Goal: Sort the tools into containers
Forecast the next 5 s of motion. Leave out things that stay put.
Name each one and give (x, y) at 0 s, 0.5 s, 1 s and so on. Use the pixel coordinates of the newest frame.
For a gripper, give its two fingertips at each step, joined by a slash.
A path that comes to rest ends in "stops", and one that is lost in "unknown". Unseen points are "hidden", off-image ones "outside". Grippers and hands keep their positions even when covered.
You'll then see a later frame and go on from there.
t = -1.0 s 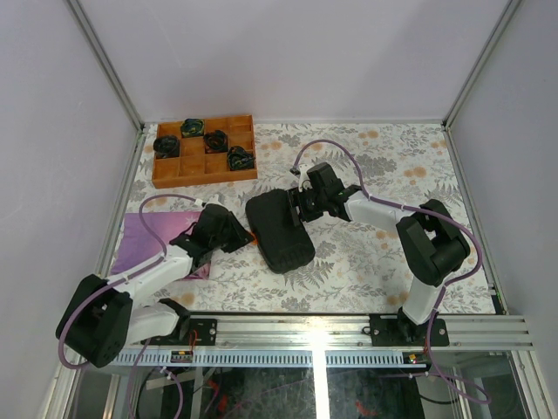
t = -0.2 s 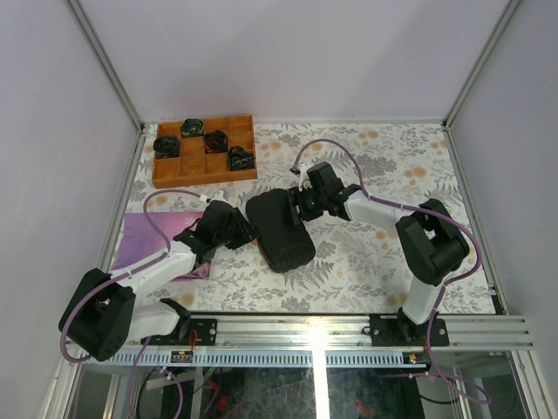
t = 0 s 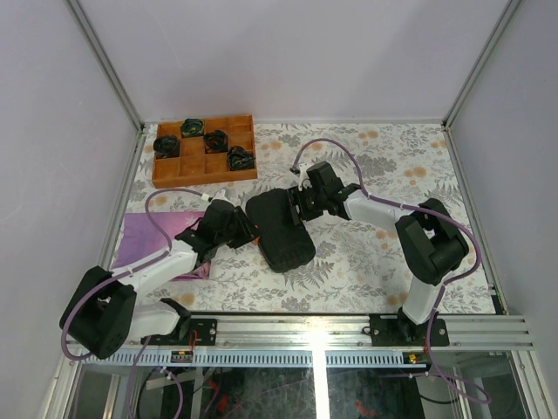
robot's left gripper: (256, 235)/(261, 232) (256, 235)/(265, 231) (254, 236)/(267, 229) (252, 237)/(267, 228) (246, 239)/(263, 229) (244, 245)/(261, 236) (245, 244)/(262, 234) (248, 242)/(264, 233) (253, 240)/(268, 231) (256, 239)/(270, 230) (258, 239)/(273, 228)

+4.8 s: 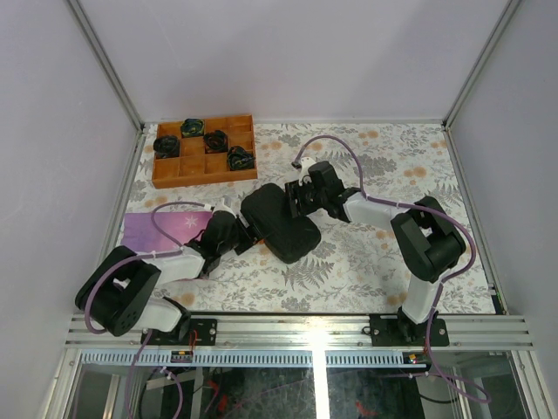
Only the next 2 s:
robot's left gripper: (257, 239)/(272, 229) (260, 238)/(273, 228) (246, 239)/(266, 226) (208, 199)/(234, 187) (164, 212)/(195, 202)
robot's right gripper: (282, 214)/(295, 209) (283, 214)/(296, 209) (286, 228)/(307, 222) (318, 197)/(348, 191) (387, 204)/(420, 204)

